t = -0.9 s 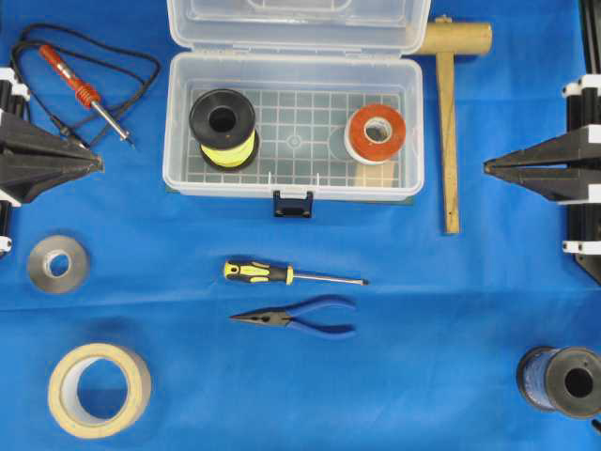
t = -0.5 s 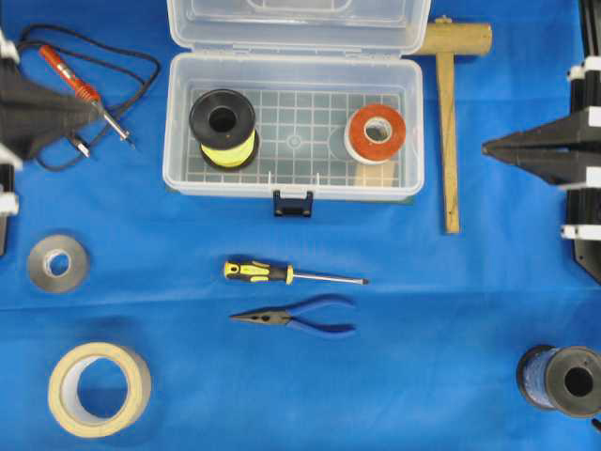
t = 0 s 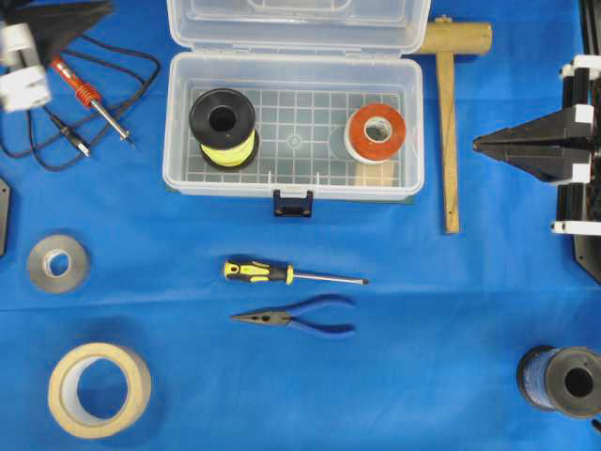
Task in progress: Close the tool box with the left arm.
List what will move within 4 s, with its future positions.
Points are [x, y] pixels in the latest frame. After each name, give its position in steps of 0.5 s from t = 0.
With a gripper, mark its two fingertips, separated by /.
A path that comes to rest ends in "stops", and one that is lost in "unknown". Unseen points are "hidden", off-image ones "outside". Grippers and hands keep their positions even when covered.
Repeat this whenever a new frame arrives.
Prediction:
clear plastic toolbox lid: [299, 21] [299, 21] [299, 21] [299, 21] [299, 22] [308, 34] [306, 74] [296, 109] [295, 108]
robot's left gripper: outside/[108, 2] outside outside outside outside outside/[256, 54] [225, 136]/[212, 210] [190, 166]/[171, 243] [108, 144]/[96, 227]
robot's right gripper: [512, 124]/[512, 111] [504, 131]/[504, 118] [495, 136]/[495, 124] stops

